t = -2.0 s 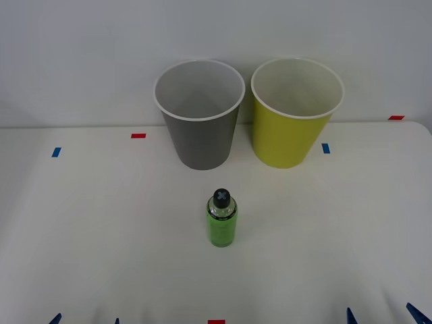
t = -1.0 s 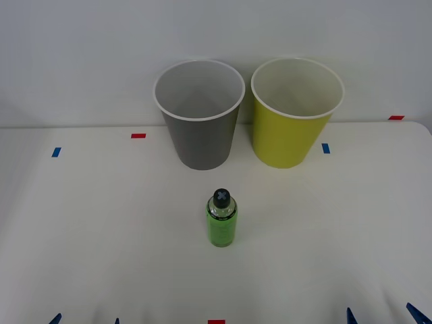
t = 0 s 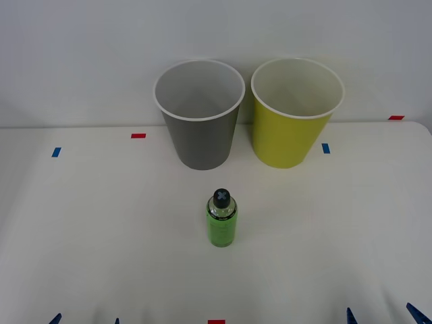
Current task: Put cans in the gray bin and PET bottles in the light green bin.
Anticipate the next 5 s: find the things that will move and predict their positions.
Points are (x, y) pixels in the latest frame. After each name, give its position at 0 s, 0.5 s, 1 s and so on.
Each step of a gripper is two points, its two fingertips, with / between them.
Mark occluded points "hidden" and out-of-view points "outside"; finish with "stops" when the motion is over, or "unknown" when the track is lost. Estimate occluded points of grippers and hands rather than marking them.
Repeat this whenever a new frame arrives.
robot's left gripper: (116, 321)/(62, 316) (116, 321)/(62, 316) (116, 321)/(62, 316) (116, 321)/(62, 316) (116, 321)/(62, 316) (116, 321)/(62, 316) (122, 322)/(70, 316) (138, 314)/(88, 296) (156, 298)/(112, 271) (174, 290)/(131, 261) (198, 279)/(158, 246)

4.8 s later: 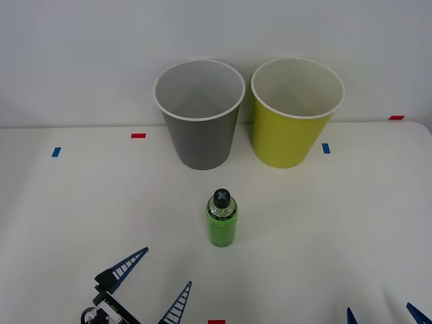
green PET bottle with black cap: (222, 219) (222, 219) (222, 219) (222, 219) (222, 219) (222, 219) (223, 219) (225, 216) (221, 207) (212, 190) (193, 171)
robot's left gripper: (186, 285)/(146, 254) (206, 272)/(168, 239) (224, 254)/(186, 222) (235, 240)/(198, 210) (247, 231)/(209, 201) (253, 222)/(216, 193) (257, 218)/(219, 189) (242, 206)/(231, 198) (235, 199)/(228, 194) (227, 182)/(220, 176) (210, 164)/(201, 159)

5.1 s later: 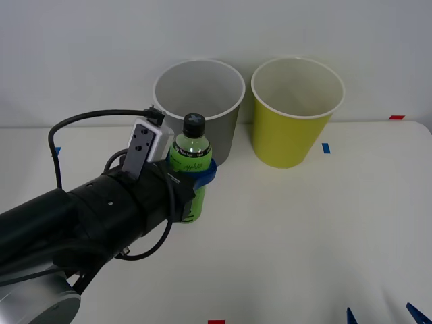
green PET bottle with black cap: (190, 169) (171, 128) (171, 113) (189, 79) (216, 53) (256, 41) (297, 29) (322, 30) stops
robot's left gripper: (208, 160)/(199, 155) (189, 118)/(179, 113) (189, 102)/(179, 97) (205, 77)/(194, 72) (235, 31)/(224, 26) (279, 18)/(269, 14) (313, 6)/(303, 3) (344, 6)/(333, 3) (338, 9)/(328, 6) stops

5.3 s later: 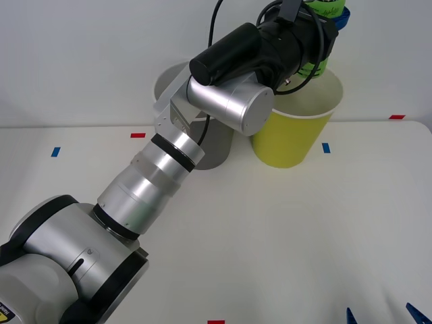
green PET bottle with black cap: (323, 27) (302, 80) (281, 132) (279, 128) (287, 134) (290, 130) (292, 126) stops
robot's left gripper: (338, 7)/(328, 4) (362, 15)/(320, 2) outside outside (193, 28)/(141, 3) (160, 92)/(109, 72) (137, 129)/(87, 119) (108, 164)/(56, 158) (104, 186)/(52, 181) (112, 226)/(63, 221) (128, 259)/(82, 252)

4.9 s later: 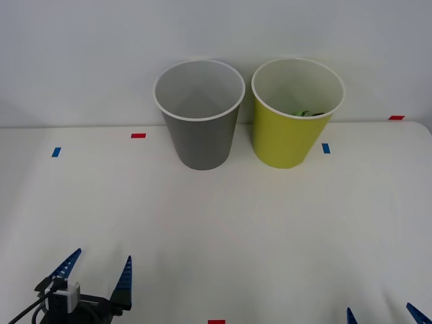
robot's left gripper: (127, 256)/(81, 250) (124, 277)/(76, 269) (118, 290)/(69, 286) (119, 303)/(68, 300) (119, 313)/(68, 310) stops

